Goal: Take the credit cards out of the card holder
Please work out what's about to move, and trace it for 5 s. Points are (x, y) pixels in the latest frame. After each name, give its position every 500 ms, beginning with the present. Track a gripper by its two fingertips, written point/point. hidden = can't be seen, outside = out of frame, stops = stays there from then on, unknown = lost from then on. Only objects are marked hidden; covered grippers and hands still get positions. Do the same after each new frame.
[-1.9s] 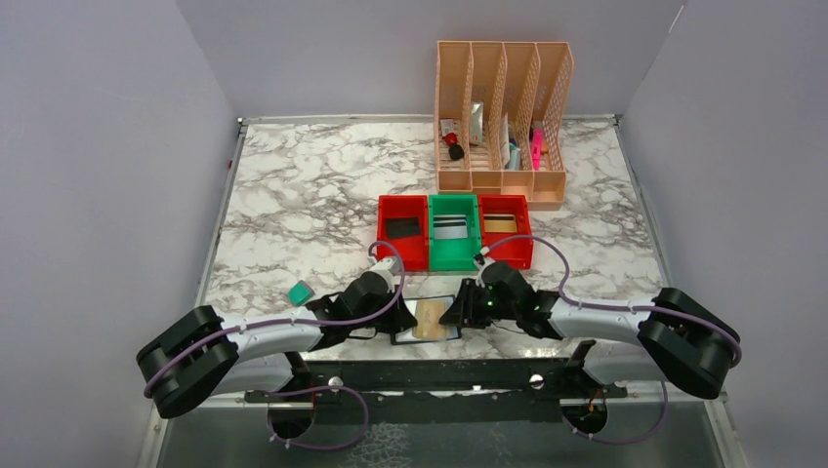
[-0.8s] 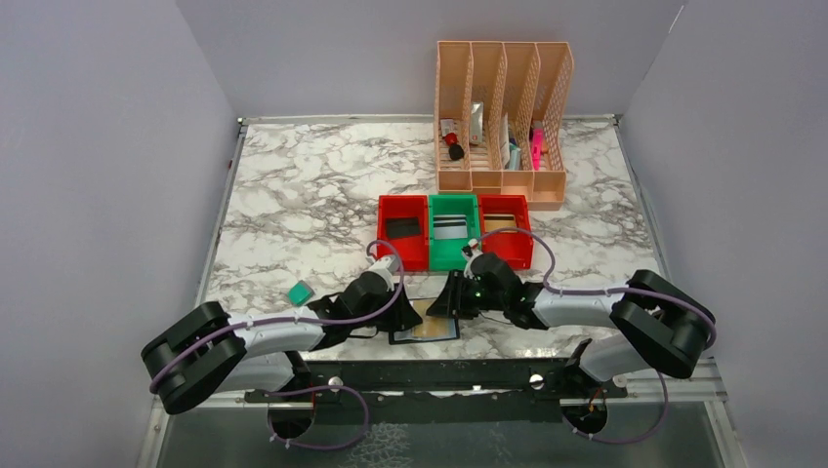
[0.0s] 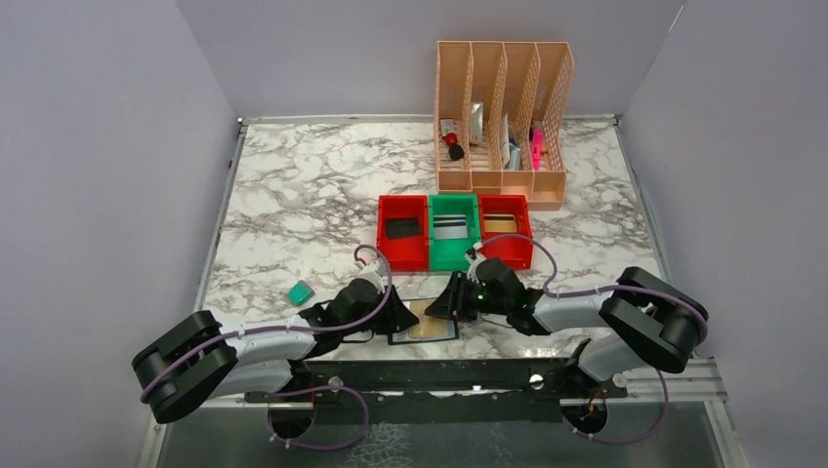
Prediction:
gold credit card: (424, 319) (424, 319) (423, 319) (423, 319) (422, 317) (421, 316) (420, 314) (418, 308) (421, 302) (431, 298) (437, 295)
robot's left gripper: (412, 320)/(419, 320) (413, 323)/(417, 324) (415, 323)/(415, 323) (414, 319)/(414, 319) (412, 317)/(412, 317) (415, 316)/(415, 316) (418, 320)/(419, 321) (412, 314)/(412, 314) (421, 303)/(421, 303) (429, 299)/(429, 299) (435, 297)/(435, 297)
robot's right gripper: (428, 313)/(435, 315) (427, 313)/(434, 315) (428, 313)/(435, 315) (433, 314)/(441, 316) (431, 316)/(440, 317) (422, 322)/(431, 323) (421, 322)/(429, 324) (422, 303)/(439, 302) (451, 284)/(474, 280) (443, 302)/(454, 298) (440, 297)/(443, 295)

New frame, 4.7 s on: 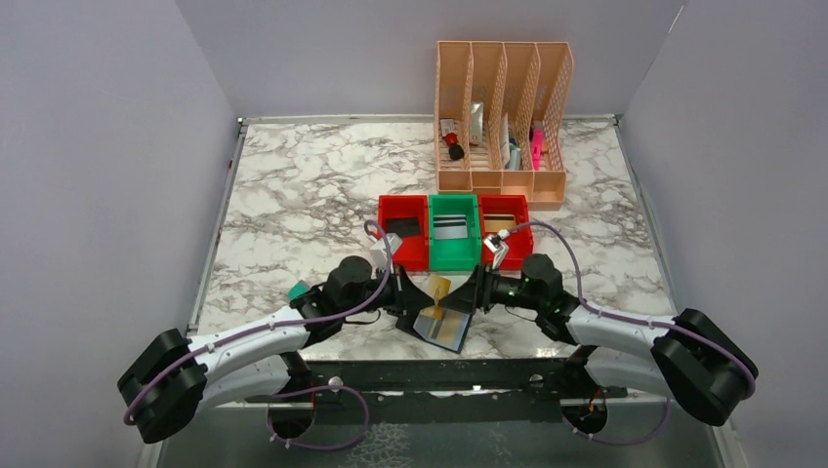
gold credit card: (436, 296) (437, 293) (441, 293) (450, 285) (481, 246) (503, 230) (494, 226) hidden hidden hidden hidden
robot's left gripper: (434, 301)/(434, 301) (434, 298)/(434, 298) (437, 299)/(437, 299) (423, 300)/(435, 303) (390, 274)/(420, 279) (358, 266)/(394, 276) (347, 265)/(384, 274) stops
robot's right gripper: (440, 302)/(447, 299) (441, 296)/(443, 295) (443, 297)/(443, 296) (448, 291)/(448, 291) (489, 242)/(489, 242) (508, 235)/(508, 235) (509, 226)/(509, 226) (506, 213)/(506, 213) (503, 214)/(503, 214) (497, 222)/(503, 216) (496, 224)/(504, 217)

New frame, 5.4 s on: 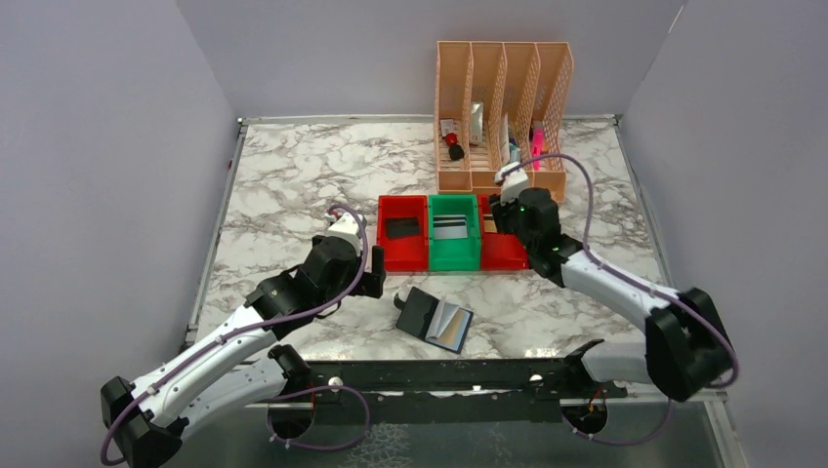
robot's left gripper: (347, 265)/(384, 274) (352, 270)/(389, 278) (370, 294)/(396, 298) (379, 299)/(402, 302) (382, 302)/(407, 306) (378, 296)/(406, 301) (400, 308)/(407, 309) (417, 312)/(419, 313) (415, 318)/(417, 318) (414, 320)/(416, 320) (416, 327)/(417, 328)
robot's right gripper: (495, 207)/(510, 201) (460, 290)/(467, 291) (462, 312)/(465, 312) (459, 336)/(460, 336) (433, 320)/(435, 319) (415, 319)/(420, 318) (420, 316)/(423, 315) (424, 315)/(426, 315) (444, 307)/(452, 307) (456, 321)/(465, 321) (455, 320)/(463, 321)

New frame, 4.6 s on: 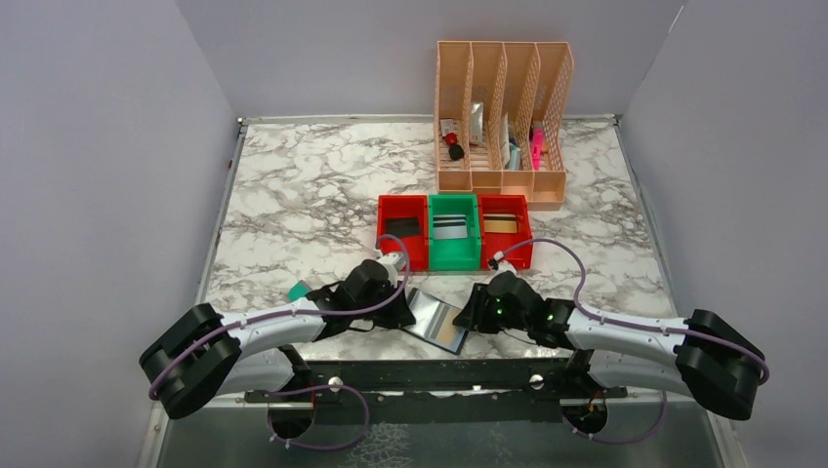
robot's right gripper: (455, 321)/(464, 322) (454, 320)/(463, 321) (446, 322)/(454, 324) (449, 323)/(455, 326) (448, 319)/(454, 323) (452, 320)/(458, 324) (450, 321)/(455, 325) (450, 314)/(455, 318) (450, 321)/(455, 325) (446, 317)/(450, 320) (440, 309)/(445, 311)

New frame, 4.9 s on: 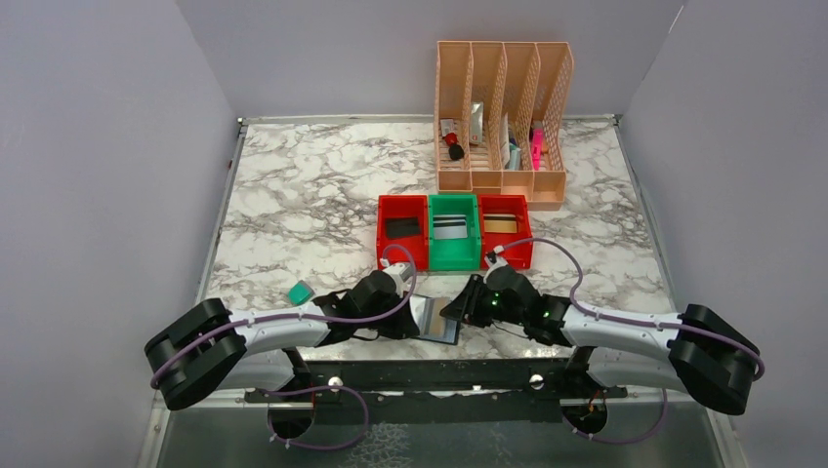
robot's left gripper: (418, 331)/(419, 332) (411, 318)/(416, 320) (401, 311)/(411, 314) (403, 316)/(409, 317) (406, 320)/(411, 321) (406, 321)/(411, 322) (405, 322)/(410, 322) (399, 323)/(403, 324) (382, 314)/(391, 314) (375, 302)/(391, 303) (384, 316)/(396, 317)
robot's right gripper: (442, 312)/(446, 314) (432, 310)/(438, 311) (440, 314)/(449, 317) (436, 314)/(445, 316) (430, 311)/(439, 313) (424, 311)/(435, 312) (413, 308)/(425, 308) (419, 305)/(432, 305) (425, 301)/(436, 302) (412, 312)/(420, 313) (410, 315)/(417, 316)

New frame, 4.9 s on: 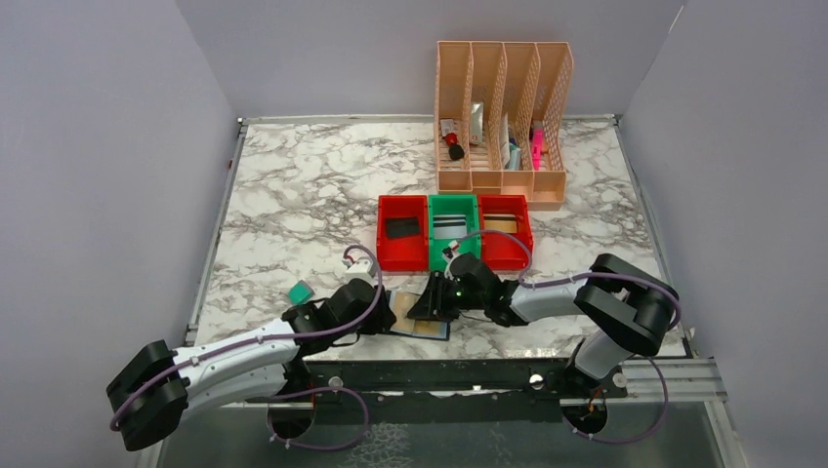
black card holder: (417, 315) (427, 318) (431, 319) stops
robot's left gripper: (384, 317)/(395, 318) (394, 329)/(396, 329) (397, 332)/(402, 332) (399, 326)/(406, 326) (408, 324)/(408, 324) (410, 325)/(410, 325) (409, 325)/(409, 325) (404, 326)/(404, 326) (399, 317)/(412, 318) (408, 308)/(418, 308) (412, 320)/(416, 321)
robot's right gripper: (410, 315)/(417, 316) (418, 316)/(425, 318) (421, 318)/(426, 320) (423, 318)/(429, 319) (427, 315)/(435, 317) stops

